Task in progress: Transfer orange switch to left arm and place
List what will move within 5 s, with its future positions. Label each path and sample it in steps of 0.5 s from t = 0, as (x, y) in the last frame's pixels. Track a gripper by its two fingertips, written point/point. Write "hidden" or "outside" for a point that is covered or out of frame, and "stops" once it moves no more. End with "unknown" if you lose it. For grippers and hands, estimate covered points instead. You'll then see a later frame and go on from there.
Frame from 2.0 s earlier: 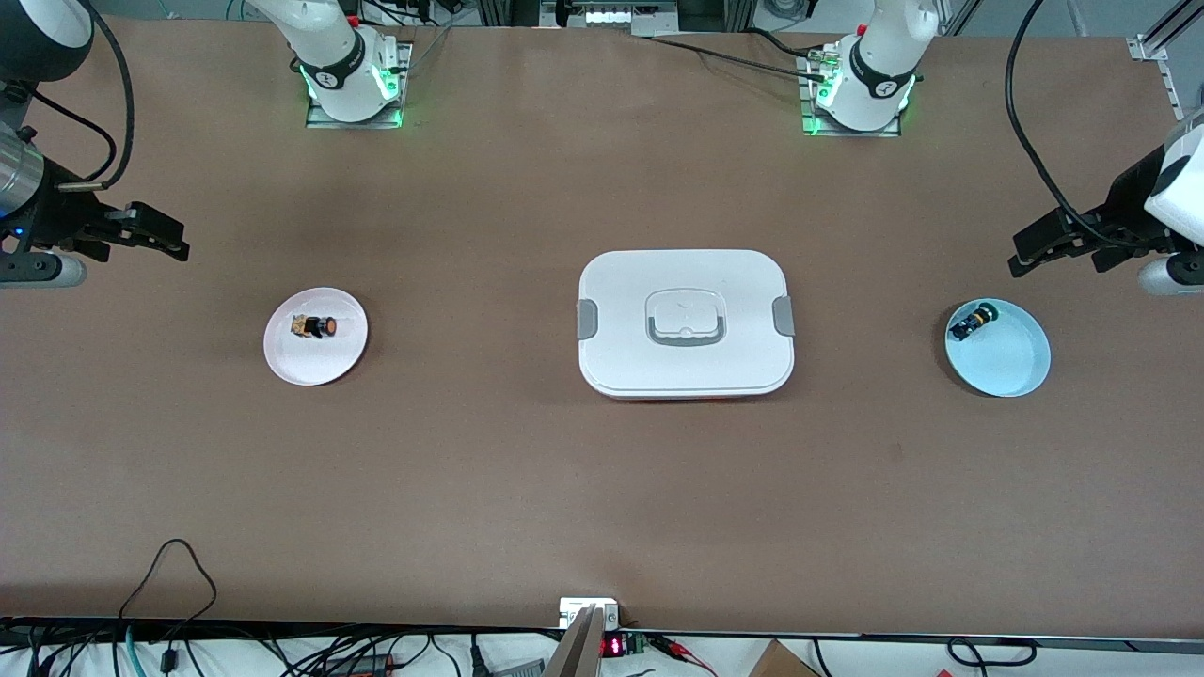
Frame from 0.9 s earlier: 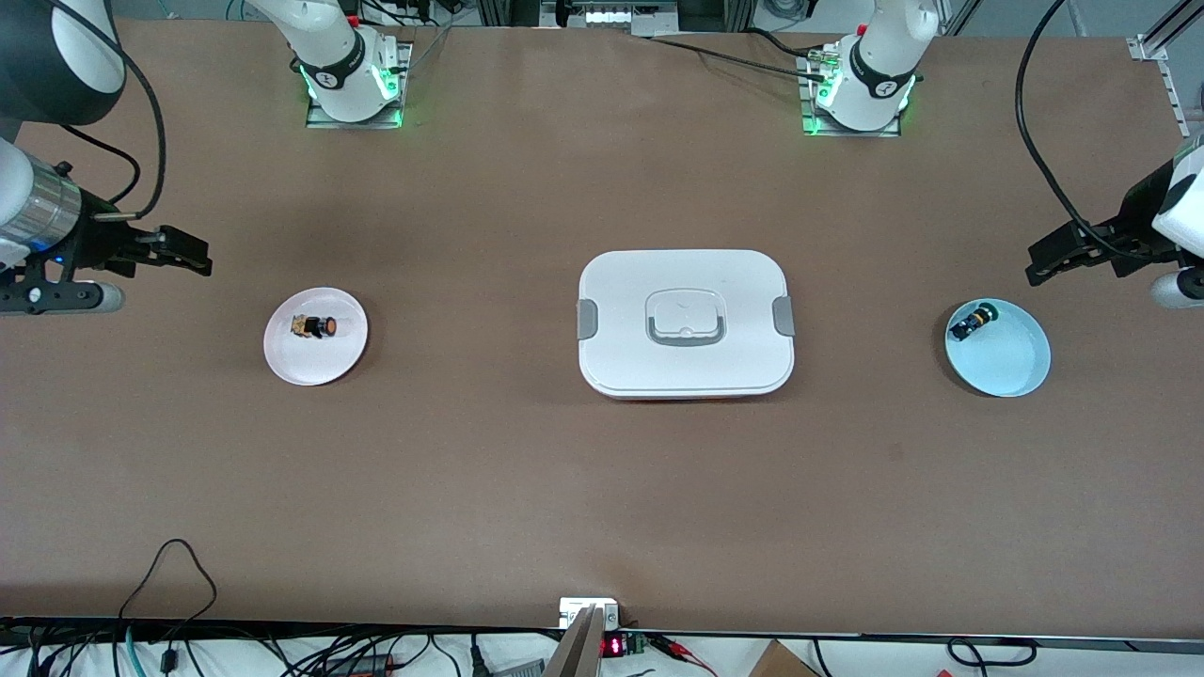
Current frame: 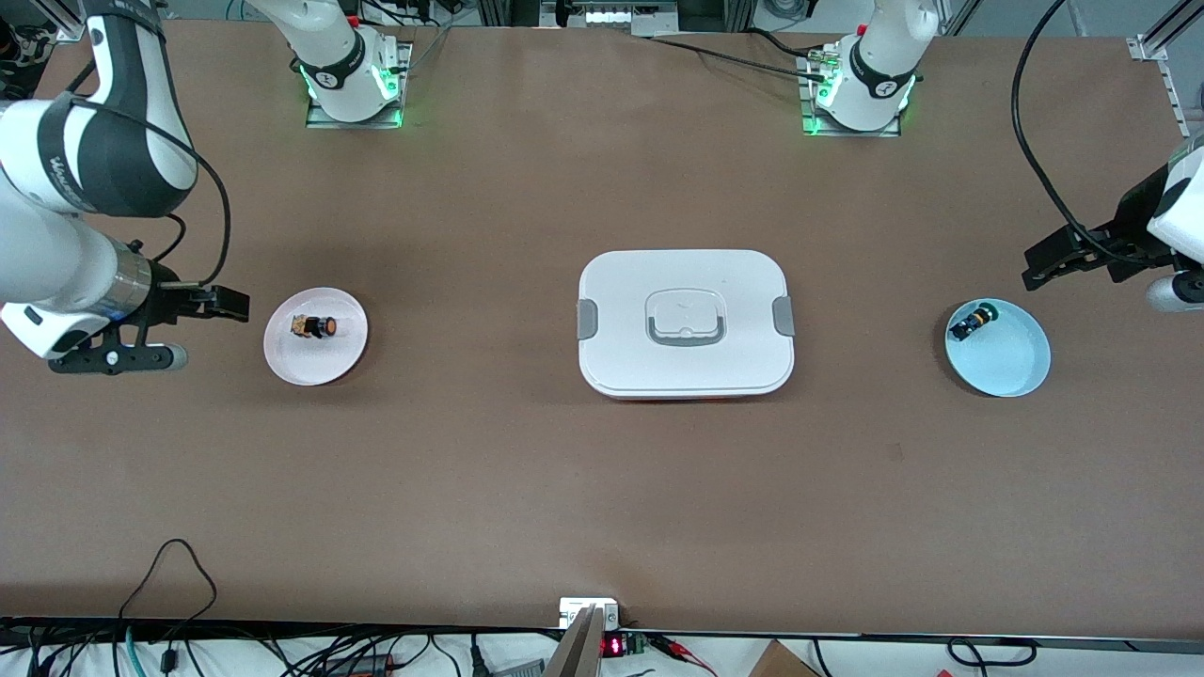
robot's right gripper: (177, 318)/(242, 316) (192, 338)/(254, 338) (218, 346)/(276, 345) (243, 346)/(297, 344) (255, 341)/(308, 339) (264, 342)/(316, 337) (274, 336)/(324, 332) (276, 332)/(326, 328) (282, 330)/(330, 326) stops

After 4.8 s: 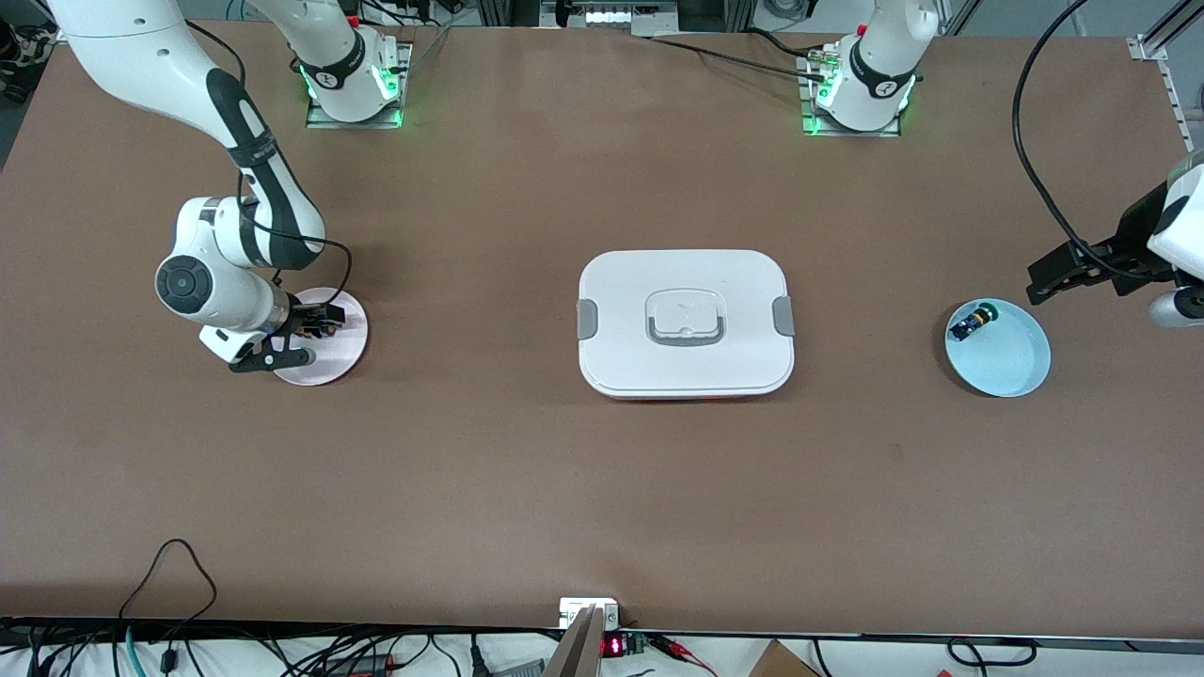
orange and black switch: (314, 327) (314, 327) (314, 327) (313, 329) (305, 333) (293, 340) (296, 340) (324, 328) (393, 297) (461, 265) (530, 233)
robot's left gripper: (1033, 297)/(1112, 289) (1034, 297)/(1113, 289) (1033, 297)/(1113, 289) (1034, 297)/(1114, 289) (1033, 297)/(1112, 289) (1030, 297)/(1109, 290) (1028, 296)/(1108, 290) (1014, 294)/(1095, 289) (967, 274)/(1046, 275) (883, 227)/(944, 237) (792, 184)/(820, 196)
robot's right gripper: (287, 328)/(334, 323) (291, 328)/(337, 322) (300, 328)/(335, 323) (303, 331)/(338, 325) (283, 337)/(321, 331) (268, 351)/(309, 343) (269, 361)/(310, 344) (295, 349)/(335, 326) (393, 311)/(427, 275) (476, 279)/(494, 231) (555, 252)/(555, 197)

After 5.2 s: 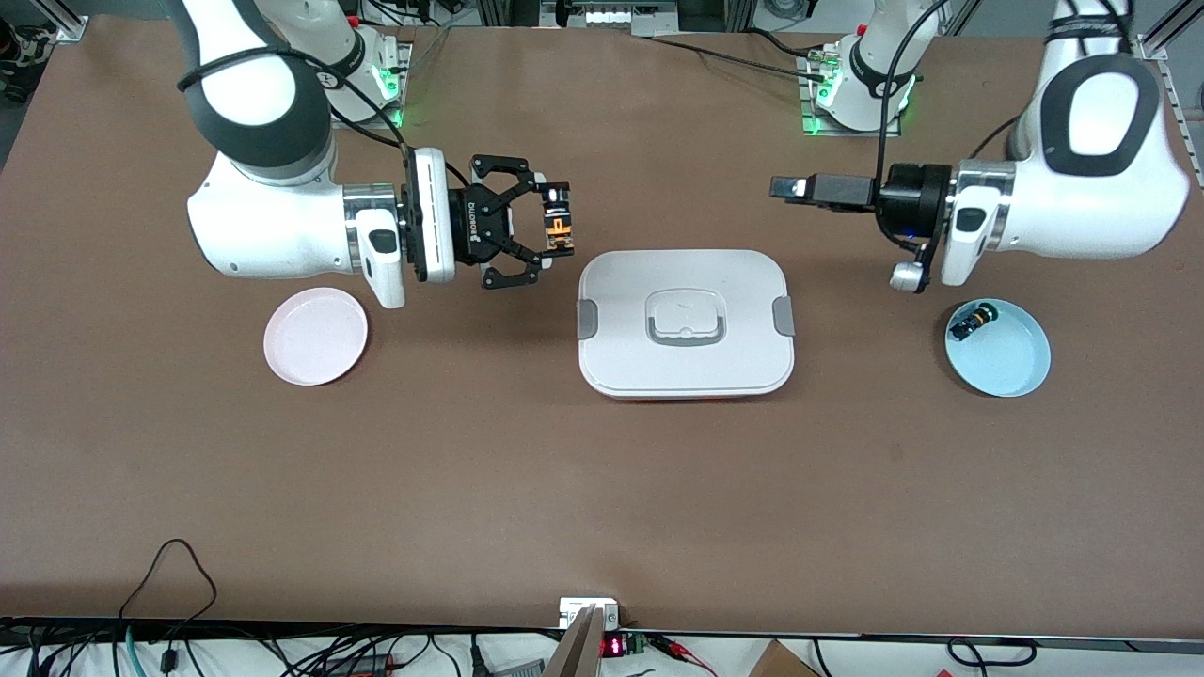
orange and black switch: (557, 220) (581, 231) (589, 238) (603, 228) (604, 228) (602, 233) (631, 236) (743, 256) (884, 282) (975, 309) (1016, 333)
robot's left gripper: (771, 186)/(784, 194) (684, 204)/(685, 205) (622, 209)/(629, 209) (606, 225)/(612, 223) (589, 233)/(595, 232) (586, 238)/(591, 237) (597, 239)/(603, 240) (725, 256)/(738, 260) (875, 282)/(892, 282) (968, 311)/(991, 311) (1009, 340)/(1032, 338)
robot's right gripper: (570, 250)/(566, 193) (599, 261)/(595, 204) (605, 267)/(601, 209) (621, 256)/(616, 199) (621, 257)/(616, 199) (618, 261)/(614, 203) (612, 272)/(607, 196) (610, 274)/(605, 197) (592, 287)/(590, 214) (549, 294)/(549, 227) (477, 308)/(492, 263)

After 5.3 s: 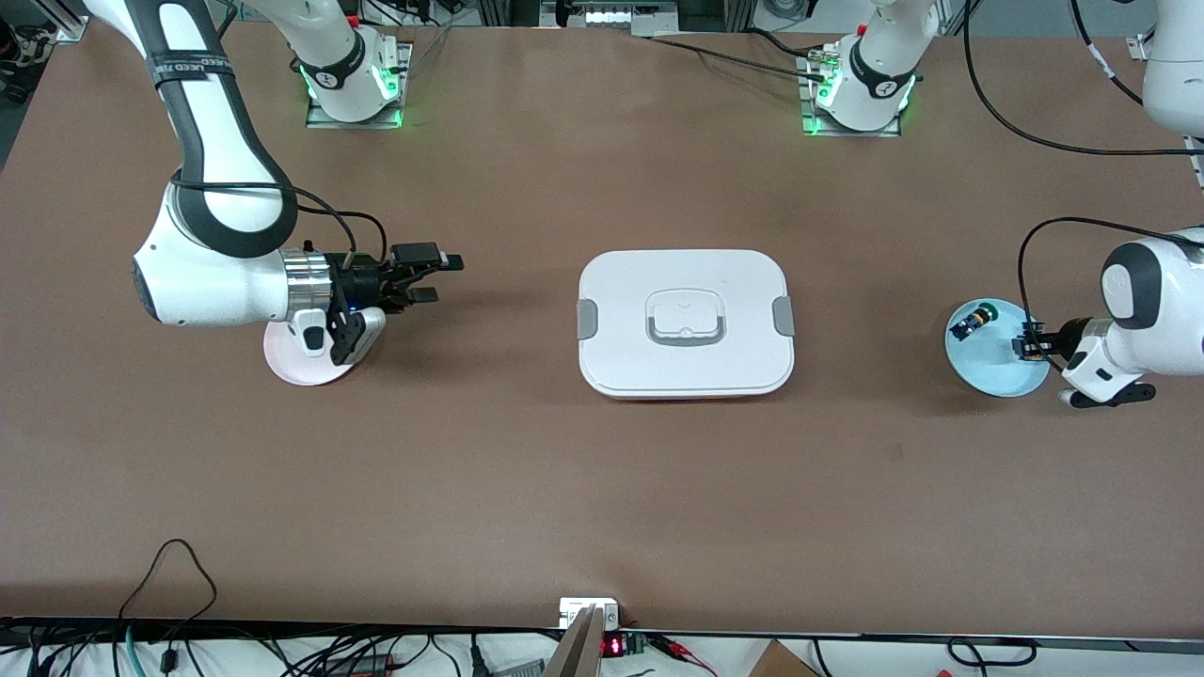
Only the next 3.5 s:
robot's left gripper: (1016, 345)/(1037, 343) (1004, 349)/(1025, 347) (1001, 360)/(1048, 356) (1019, 368)/(1081, 372) (954, 266)/(1032, 278) (992, 249)/(1067, 254) stops
robot's right gripper: (438, 295)/(461, 264) (365, 278)/(402, 261) (302, 269)/(352, 260) (252, 291)/(312, 280) (173, 324)/(241, 319) (92, 288)/(165, 291) (103, 279)/(174, 280) (107, 259)/(177, 261)

